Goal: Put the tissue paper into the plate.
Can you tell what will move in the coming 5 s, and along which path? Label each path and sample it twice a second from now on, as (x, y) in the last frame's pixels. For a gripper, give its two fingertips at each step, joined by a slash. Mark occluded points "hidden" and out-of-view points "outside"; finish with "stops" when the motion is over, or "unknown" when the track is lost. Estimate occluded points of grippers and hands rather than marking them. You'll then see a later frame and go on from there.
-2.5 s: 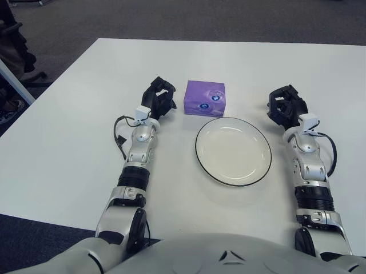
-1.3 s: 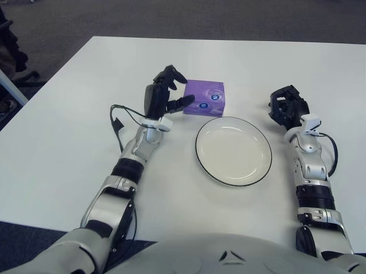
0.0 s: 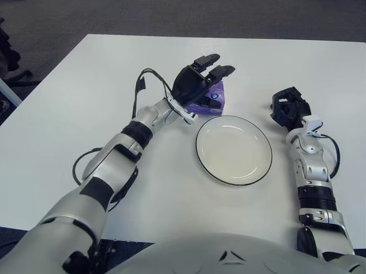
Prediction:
purple tissue pack: (204, 97) (204, 96) (202, 96) (200, 97) (198, 98) (196, 99) (194, 100) (193, 100) (193, 100) (192, 100) (190, 99)
left gripper: (221, 106)/(234, 68) (220, 104)/(235, 67) (218, 107)/(235, 74) (216, 102)/(230, 77) (213, 100)/(226, 79) (210, 100)/(224, 79) (207, 104)/(222, 82) (205, 111)/(222, 86) (203, 115)/(223, 87) (201, 116)/(221, 88) (201, 117)/(217, 92)

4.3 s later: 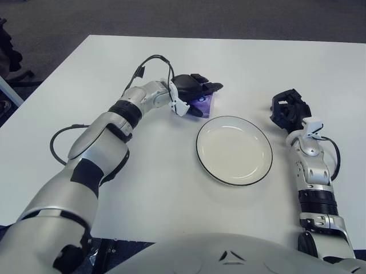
purple tissue pack: (193, 100) (191, 99) (189, 98) (189, 96) (196, 88) (215, 88) (230, 101) (234, 114) (233, 118) (230, 124) (229, 125)
left gripper: (202, 115)/(223, 86) (201, 117)/(218, 91) (201, 115)/(214, 94) (201, 113)/(212, 94) (204, 114)/(218, 90) (214, 121)/(235, 95) (221, 138)/(246, 109) (218, 151)/(246, 120) (216, 152)/(246, 125) (219, 151)/(261, 128) (220, 149)/(267, 124)

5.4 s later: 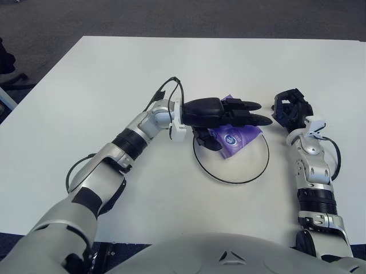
left gripper: (220, 148)/(272, 122) (217, 147)/(270, 117) (212, 148)/(266, 110) (207, 147)/(261, 103) (201, 134)/(247, 86) (185, 106)/(211, 56) (182, 93)/(199, 46) (174, 82)/(186, 56) (163, 78)/(171, 65) (152, 77)/(156, 72) (152, 76)/(155, 73)

